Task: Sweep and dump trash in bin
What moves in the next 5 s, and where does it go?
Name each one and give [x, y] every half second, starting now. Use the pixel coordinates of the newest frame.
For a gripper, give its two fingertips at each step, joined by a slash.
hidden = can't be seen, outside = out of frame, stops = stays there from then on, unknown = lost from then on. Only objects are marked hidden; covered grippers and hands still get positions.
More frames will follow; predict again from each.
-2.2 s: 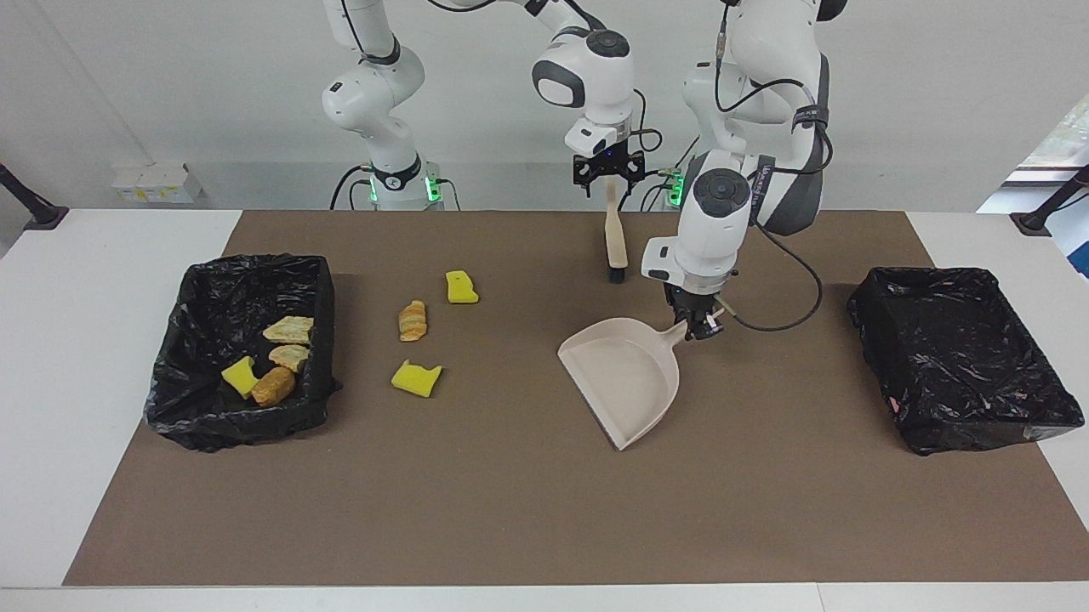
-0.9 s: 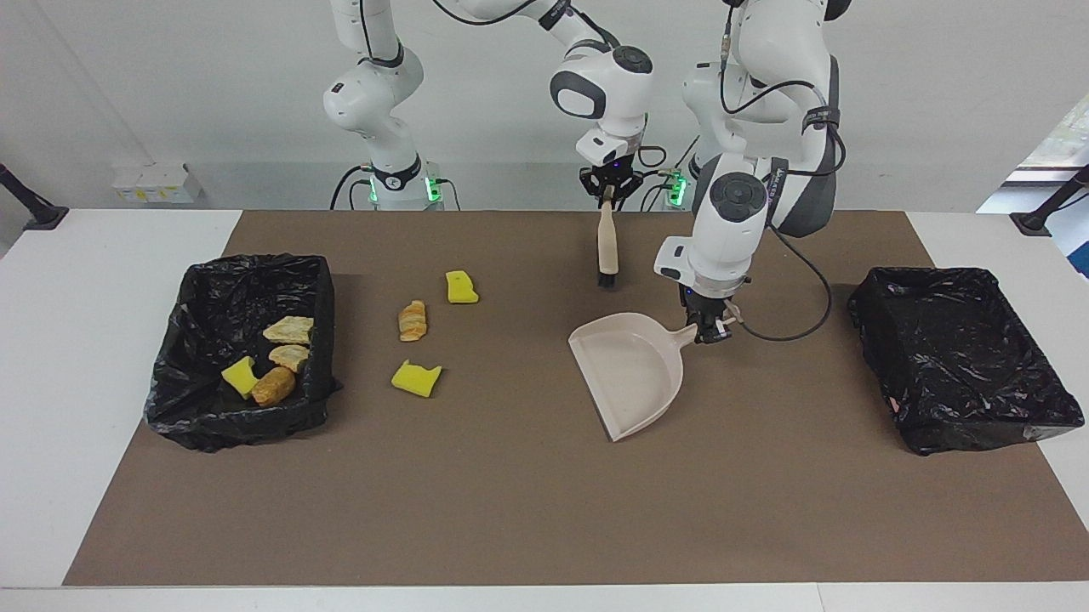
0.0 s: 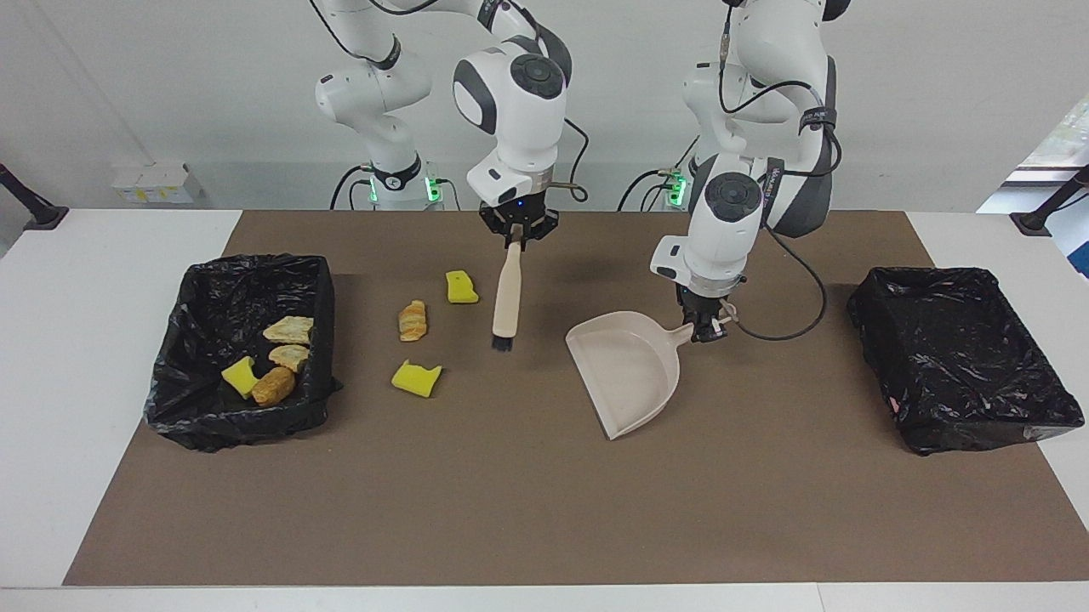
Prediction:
beige hand brush: [507, 291] [430, 344] [372, 373] [436, 365] [516, 347] [540, 332] [481, 319] [421, 307] [396, 302] [442, 310] [502, 311]
beige dustpan: [628, 367] [628, 367] [628, 367] [617, 358] [602, 342] [603, 337] [606, 337] [608, 337] [604, 330] [587, 309] [580, 301]
yellow sponge piece: [415, 379] [415, 379] [415, 379] [466, 374] [542, 368] [590, 361] [593, 361] [596, 362] [591, 354] [571, 331] [564, 321]
small croissant: [412, 320] [412, 320] [412, 320] [412, 320] [412, 320] [412, 320] [412, 320] [412, 320] [423, 322] [459, 329] hidden
robot's left gripper: [690, 327]/[698, 340] [690, 327]/[698, 340] [690, 328]/[698, 341] [681, 324]/[688, 338] [659, 308]/[664, 321] [662, 308]/[667, 321] [668, 309]/[672, 322] [672, 310]/[677, 323] [671, 309]/[676, 322] [649, 289]/[652, 302] [637, 277]/[640, 290]
robot's right gripper: [508, 248]/[521, 250] [428, 296]/[441, 297] [366, 329]/[379, 328] [422, 324]/[434, 322] [511, 310]/[523, 308] [540, 287]/[552, 286] [463, 271]/[476, 271] [401, 262]/[414, 264] [385, 251]/[397, 253] [429, 268]/[440, 269] [511, 277]/[523, 278]

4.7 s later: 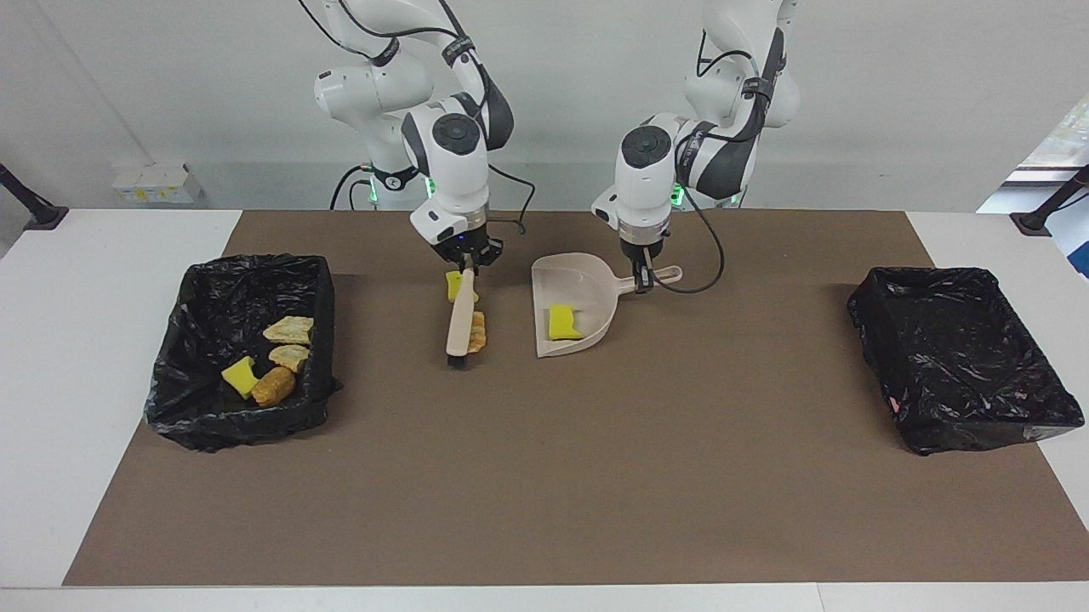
beige hand brush: [461, 313] [530, 309] [514, 285] [444, 281] [441, 281] [505, 291] [521, 290] [505, 287] [537, 275] [587, 260] [606, 256]
beige dustpan: [580, 301] [580, 301] [588, 307] [590, 311] [586, 308] [585, 305] [594, 306] [610, 310] [694, 328] [820, 325] [949, 321]
yellow sponge piece: [563, 321] [565, 321] [602, 307] [603, 309] [600, 306] [600, 303] [608, 305] [624, 310] [709, 325] [836, 318] [965, 312]
small croissant: [473, 332] hidden [558, 326] [560, 328] [556, 324] [558, 322] [569, 327] [588, 334] [674, 352] [807, 351] [938, 348]
yellow sponge piece: [461, 287] [461, 287] [461, 287] [461, 287] [468, 291] [528, 297] [568, 300] [591, 305] [670, 320] [794, 317] [919, 314]
robot's left gripper: [638, 281]/[641, 293] [639, 279]/[641, 291] [648, 287]/[652, 299] [650, 288]/[654, 300] [647, 287]/[651, 298] [646, 284]/[649, 296] [648, 285]/[651, 296] [670, 293]/[674, 306] [762, 301]/[769, 314] [905, 289]/[917, 303] [1044, 275]/[1060, 287]
robot's right gripper: [464, 272]/[476, 273] [528, 270]/[540, 270] [508, 237]/[520, 236] [449, 232]/[460, 235] [450, 241]/[461, 243] [514, 254]/[525, 256] [543, 234]/[555, 235] [502, 244]/[515, 245] [529, 234]/[541, 234] [591, 225]/[602, 225] [600, 224]/[611, 224]

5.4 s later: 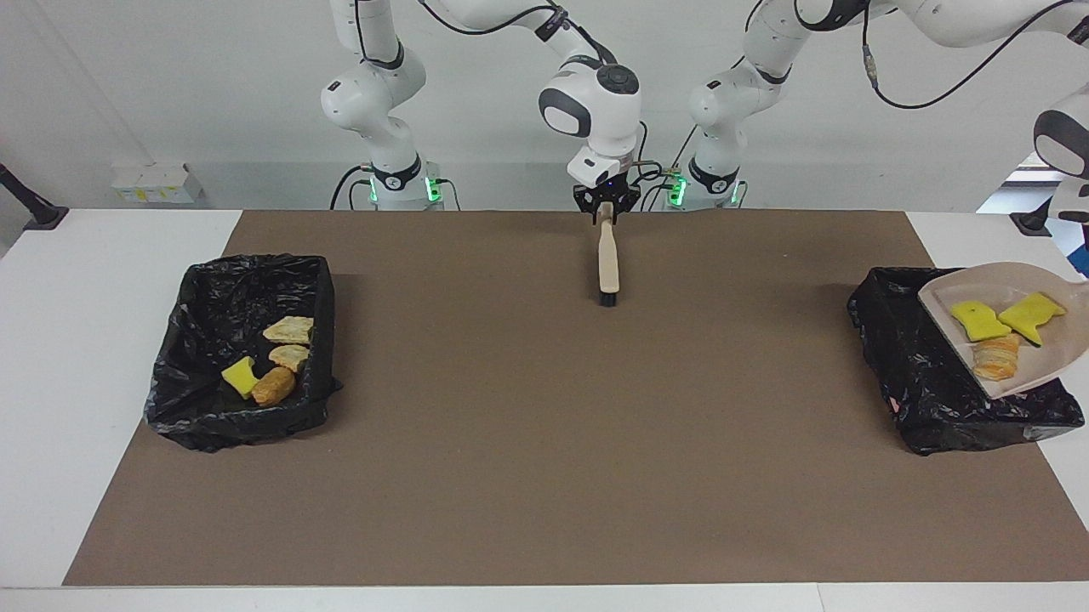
beige dustpan: [1012, 325] [1043, 315] [1059, 299] [1055, 295] [997, 313] [842, 354] [714, 387] [645, 396] [622, 398] stops
yellow sponge piece: [1029, 315] [1048, 311] [1027, 316] [993, 342] [1002, 353] stops
small croissant: [995, 355] [990, 360] [943, 368] stops
robot's left gripper: outside outside outside outside outside [907, 291]/[922, 304] [738, 316]/[755, 324] [648, 322]/[665, 326] [616, 335]/[632, 336] [617, 331]/[660, 334] [728, 264]/[786, 269]
robot's right gripper: [597, 223]/[614, 222] [581, 217]/[622, 217] [510, 230]/[558, 227] [401, 263]/[457, 257] [302, 265]/[362, 262] [228, 236]/[289, 239] stops

